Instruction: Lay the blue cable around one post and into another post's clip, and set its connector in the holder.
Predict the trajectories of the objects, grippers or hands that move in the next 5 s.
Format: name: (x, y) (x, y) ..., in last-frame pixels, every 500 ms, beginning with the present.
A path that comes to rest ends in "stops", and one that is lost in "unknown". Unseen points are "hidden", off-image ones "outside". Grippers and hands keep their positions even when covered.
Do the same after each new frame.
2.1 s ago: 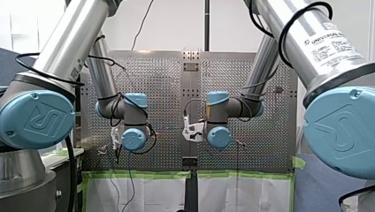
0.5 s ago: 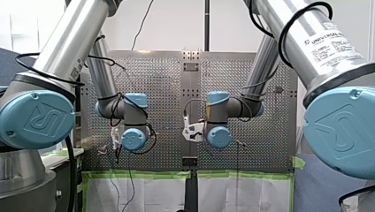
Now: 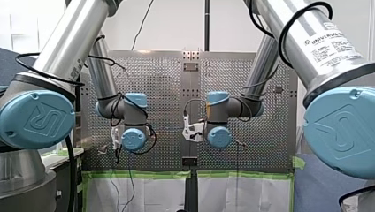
blue cable: (130, 169) (130, 169) (131, 169) (132, 169) (134, 166) (137, 158) (131, 150) (122, 144) (113, 137) (107, 128) (103, 121)
robot's left gripper: (147, 129) (147, 129) (147, 129) (151, 130) (152, 128) (150, 114) (141, 100) (130, 92) (122, 75) (107, 59) (101, 43)
robot's right gripper: (203, 126) (203, 126) (203, 126) (202, 135) (204, 136) (200, 110) (195, 87) (189, 77) (181, 65) (177, 59) (174, 51)

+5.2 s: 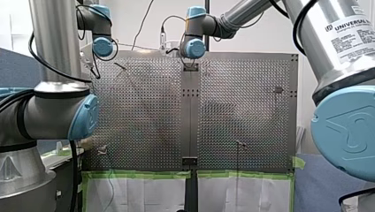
blue cable: (102, 119) (102, 119) (101, 122) (102, 123) (103, 123) (105, 122) (109, 117) (119, 111) (133, 106) (144, 104) (153, 104)
robot's left gripper: (103, 45) (106, 47) (98, 53) (102, 65) (106, 71) (110, 76) (112, 77) (111, 82) (113, 85) stops
robot's right gripper: (174, 49) (174, 54) (174, 61) (176, 64) (181, 67) (190, 74) (197, 85) (210, 93) (232, 102) (252, 110) (272, 132)

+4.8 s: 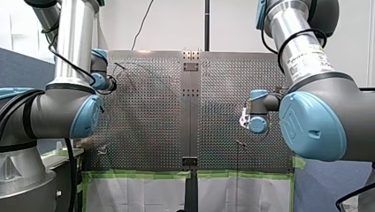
blue cable: (150, 103) (158, 105) (161, 108) (164, 111) (163, 114) (162, 115) stops
robot's left gripper: (113, 86) (113, 86) (113, 86) (113, 86) (113, 86) (113, 86) (112, 87) (111, 88) (109, 87) (101, 75) (95, 52)
robot's right gripper: (265, 122) (281, 147) (296, 171) (303, 176) (298, 180) (292, 166) (286, 157) (284, 157) stops

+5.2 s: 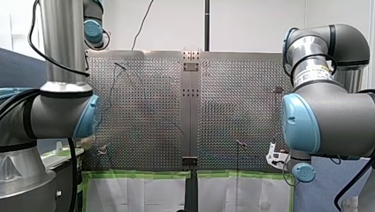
robot's left gripper: (97, 43) (106, 40) (112, 34) (114, 49) (118, 52) (112, 55) (108, 57) (108, 58) (108, 58) (108, 58) (119, 60)

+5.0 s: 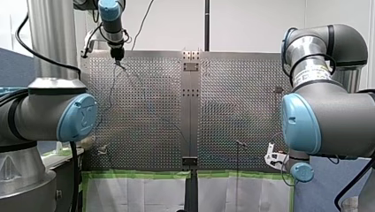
robot's left gripper: (119, 60) (137, 78) (147, 100) (160, 114) (176, 126) (197, 128) (208, 128) (211, 128) (209, 147) (210, 155) (208, 167)
robot's right gripper: (281, 157) (280, 157) (280, 157) (277, 150) stops

